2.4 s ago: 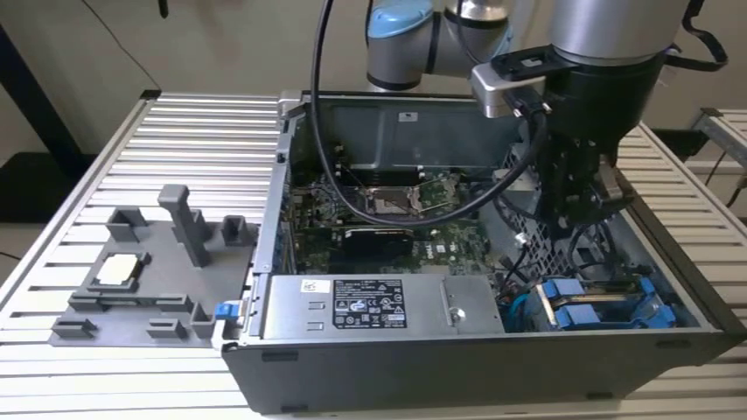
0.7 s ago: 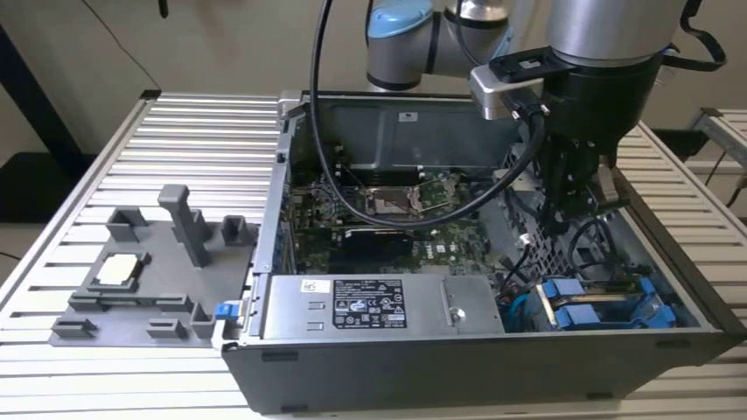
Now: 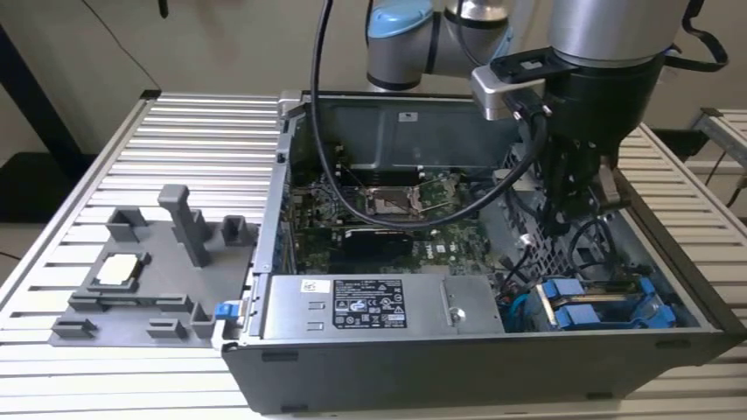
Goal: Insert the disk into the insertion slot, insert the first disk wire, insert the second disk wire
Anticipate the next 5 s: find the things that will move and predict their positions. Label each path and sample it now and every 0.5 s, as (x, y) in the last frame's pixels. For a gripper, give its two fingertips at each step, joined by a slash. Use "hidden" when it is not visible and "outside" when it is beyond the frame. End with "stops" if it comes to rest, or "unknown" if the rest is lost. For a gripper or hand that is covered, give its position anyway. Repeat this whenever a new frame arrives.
black disk cable with white tag: (516, 226) (521, 227) (526, 228) (531, 229) (536, 231) (539, 233) (543, 236) (543, 235) (540, 233) stops
gripper: (552, 225)/(555, 229) (560, 232)/(563, 237) (569, 241)/(572, 246) (576, 245)/(579, 250) (580, 247)/(583, 252) (588, 258)/(591, 263) (597, 270)/(601, 275) (595, 266)/(598, 271) (588, 252)/(591, 258) (581, 249)/(584, 255) (581, 250)/(584, 255)

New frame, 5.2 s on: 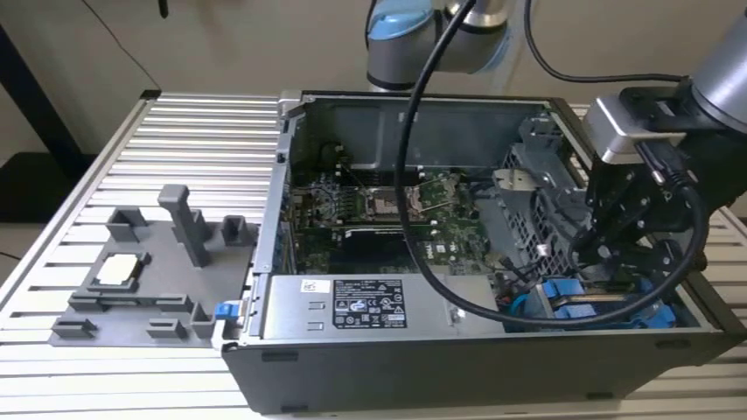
black disk cable with white tag: (537, 230) (541, 232) (545, 234) (548, 236) stops
gripper: (584, 250)/(587, 256) (590, 256)/(593, 262) (596, 263)/(598, 269) (600, 266)/(603, 272) (606, 267)/(609, 273) stops

